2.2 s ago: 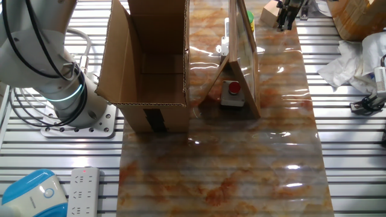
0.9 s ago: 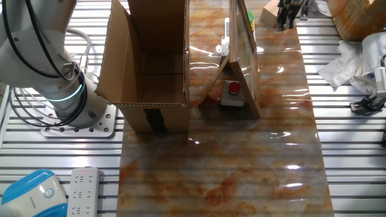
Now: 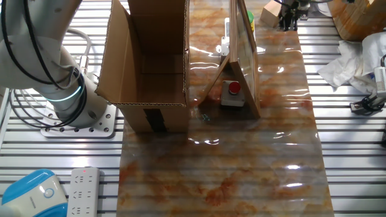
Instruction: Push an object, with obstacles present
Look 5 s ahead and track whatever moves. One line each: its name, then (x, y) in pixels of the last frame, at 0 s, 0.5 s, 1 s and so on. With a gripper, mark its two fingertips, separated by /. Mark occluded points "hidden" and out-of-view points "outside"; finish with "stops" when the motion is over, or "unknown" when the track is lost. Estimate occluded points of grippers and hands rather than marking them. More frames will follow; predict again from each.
wooden block: (272, 13) (272, 13) (272, 13) (272, 13) (271, 12) (270, 11) (265, 8) (262, 6) (259, 2) (257, 0) (257, 0)
gripper: (279, 32)/(279, 32) (279, 32)/(279, 32) (279, 32)/(279, 32) (279, 30)/(279, 30) (278, 26)/(278, 26) (276, 22)/(276, 22) (274, 19)/(274, 19) (268, 16)/(268, 16) (263, 13)/(263, 13) (258, 10)/(258, 10) (253, 8)/(253, 8)

